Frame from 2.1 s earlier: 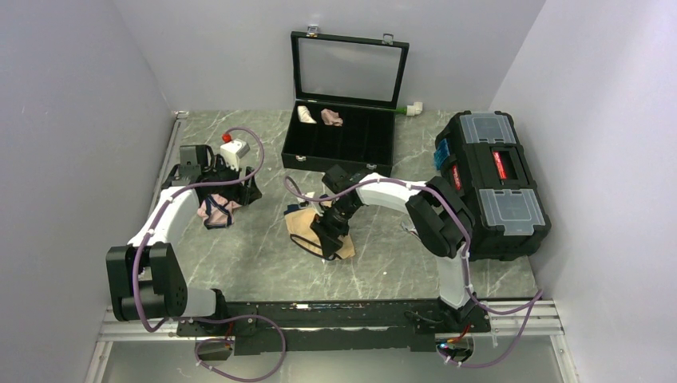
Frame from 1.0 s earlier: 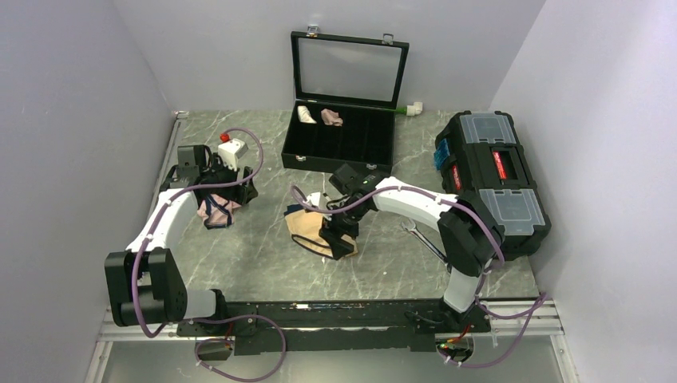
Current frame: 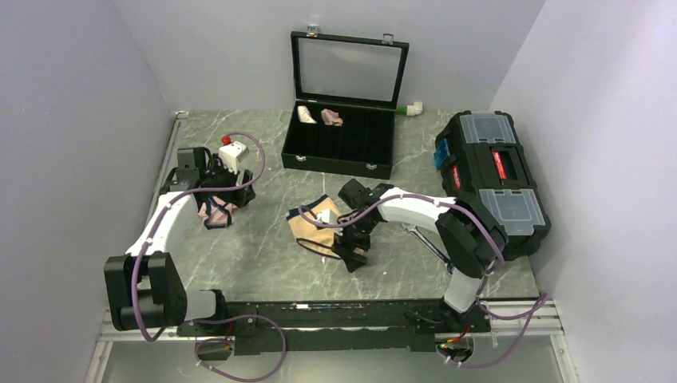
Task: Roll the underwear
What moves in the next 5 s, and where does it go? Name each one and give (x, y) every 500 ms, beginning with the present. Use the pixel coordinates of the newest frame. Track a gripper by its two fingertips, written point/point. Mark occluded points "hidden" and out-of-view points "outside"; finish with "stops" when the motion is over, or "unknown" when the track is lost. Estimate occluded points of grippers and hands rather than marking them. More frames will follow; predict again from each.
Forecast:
tan underwear with dark trim: (325, 226) (342, 230) (357, 233) (357, 237) (357, 238) (356, 239) (352, 244) (346, 251) stops
robot's left gripper: (235, 183)/(254, 194) (230, 181)/(251, 194) (226, 180)/(247, 192) (224, 183)/(246, 193) (224, 182)/(246, 192) (224, 182)/(246, 192) (224, 182)/(246, 192) (224, 182)/(246, 192) (232, 183)/(252, 195) (276, 201)/(287, 223) (311, 219)/(314, 246)
robot's right gripper: (351, 271)/(351, 252) (389, 262)/(391, 241) (360, 249)/(363, 228) (330, 255)/(334, 239) (329, 252)/(333, 239) (329, 246)/(331, 242) (327, 251)/(327, 251) (321, 264)/(321, 264) (327, 246)/(327, 246) (331, 239)/(331, 239) (330, 237)/(330, 237)

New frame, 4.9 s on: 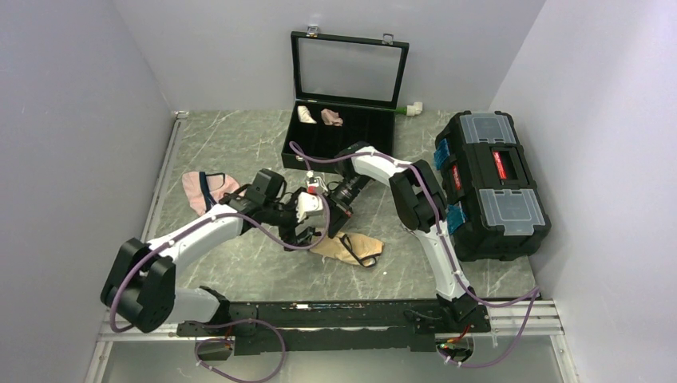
robot's left gripper: (308, 218)/(312, 245) (321, 221)/(322, 244) (325, 232)/(325, 234) (324, 236)/(324, 236) (326, 233)/(326, 233) (328, 231)/(328, 231) (332, 228)/(332, 228) (330, 231)/(330, 231) (326, 236)/(326, 236) stops
robot's right gripper: (330, 237)/(330, 237) (330, 237)/(330, 237) (330, 237)/(330, 237) (333, 233)/(333, 233) (338, 229)/(340, 227) (351, 226)/(354, 224) (359, 225)/(363, 222) (361, 225)/(365, 222) (364, 221)/(369, 218) (376, 222)/(381, 219) (376, 232)/(378, 228)

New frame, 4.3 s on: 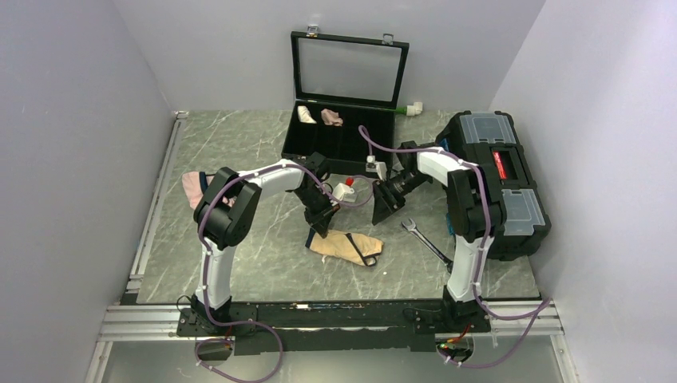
tan underwear with dark trim: (346, 246) (345, 245) (343, 244) (342, 243) (340, 241) (339, 240) (338, 239) (336, 238) (335, 236) stops
robot's left gripper: (326, 236)/(326, 236) (326, 236)/(326, 236) (326, 236)/(326, 236) (327, 236)/(327, 236) (326, 236)/(326, 236) (325, 235)/(327, 236) (320, 231)/(322, 234) (316, 230)/(320, 233) (315, 227)/(320, 231) (313, 217)/(320, 225) (310, 208)/(317, 217)
robot's right gripper: (373, 223)/(378, 220) (377, 229)/(380, 225) (369, 247)/(369, 242) (348, 263)/(348, 258) (350, 261)/(351, 257) (353, 261)/(353, 258) (352, 259)/(353, 255) (351, 257)/(352, 253) (344, 251)/(345, 245) (346, 247)/(346, 241) (353, 240)/(354, 234)

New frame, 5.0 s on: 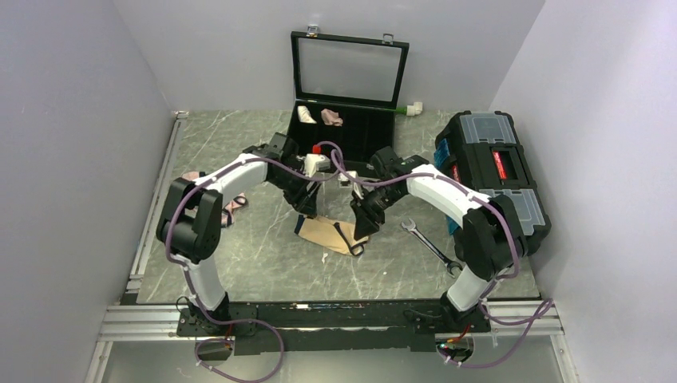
tan underwear with dark trim: (332, 234) (333, 229) (334, 224) (335, 220) (336, 216) (337, 217) (338, 218) stops
robot's left gripper: (309, 205)/(317, 215) (306, 201)/(312, 209) (283, 186)/(291, 194) (264, 188)/(275, 198) (254, 186)/(265, 196) (230, 178)/(244, 186) (215, 179)/(230, 185) (213, 181)/(228, 186) (214, 182)/(229, 187) (217, 183)/(231, 189) (272, 202)/(279, 211)
robot's right gripper: (355, 238)/(355, 232) (357, 242)/(358, 240) (359, 240)/(362, 238) (357, 201)/(360, 196) (334, 198)/(336, 191) (315, 211)/(316, 208) (311, 228)/(312, 225) (311, 232)/(311, 230) (327, 258)/(327, 256) (343, 261)/(342, 254) (362, 231)/(364, 226)

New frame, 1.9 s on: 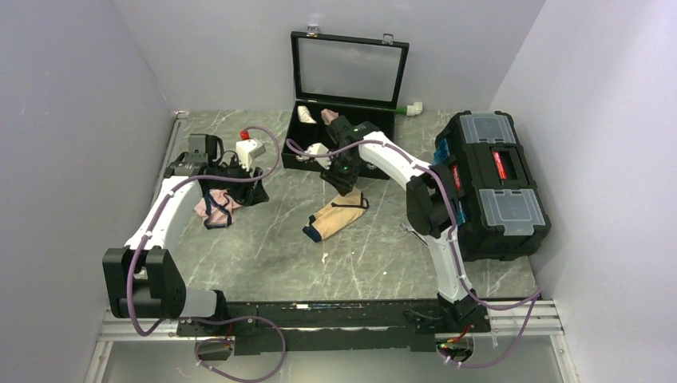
robot's left gripper: (257, 187)/(268, 198) (234, 179)/(247, 187) (217, 178)/(232, 184) (214, 181)/(228, 186) (214, 181)/(228, 187) (215, 182)/(230, 188) (255, 198)/(263, 206) (324, 229)/(327, 236) (344, 248)/(347, 253) stops
robot's right gripper: (342, 196)/(344, 188) (316, 206)/(317, 204) (312, 226)/(312, 223) (311, 232)/(311, 230) (320, 251)/(320, 249) (344, 263)/(343, 258) (355, 237)/(356, 231) (378, 227)/(381, 222) (385, 223)/(388, 219) stops

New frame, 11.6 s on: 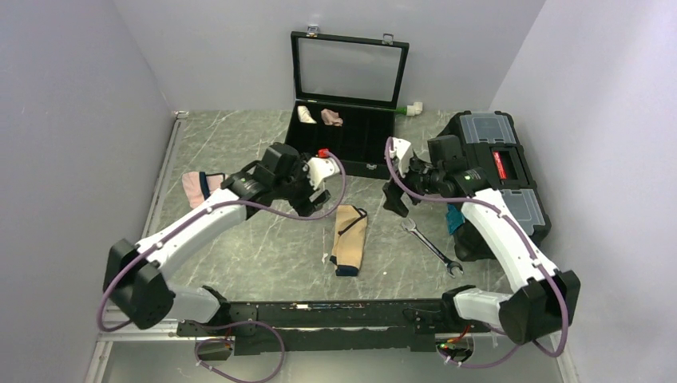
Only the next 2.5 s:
robot's left gripper: (310, 183)/(322, 207) (258, 163)/(283, 185) (238, 172)/(265, 189) stops
robot's right gripper: (384, 205)/(399, 181) (380, 196)/(397, 171) (360, 267)/(362, 238) (353, 280)/(351, 256) (351, 278)/(349, 259) (352, 278)/(351, 265)

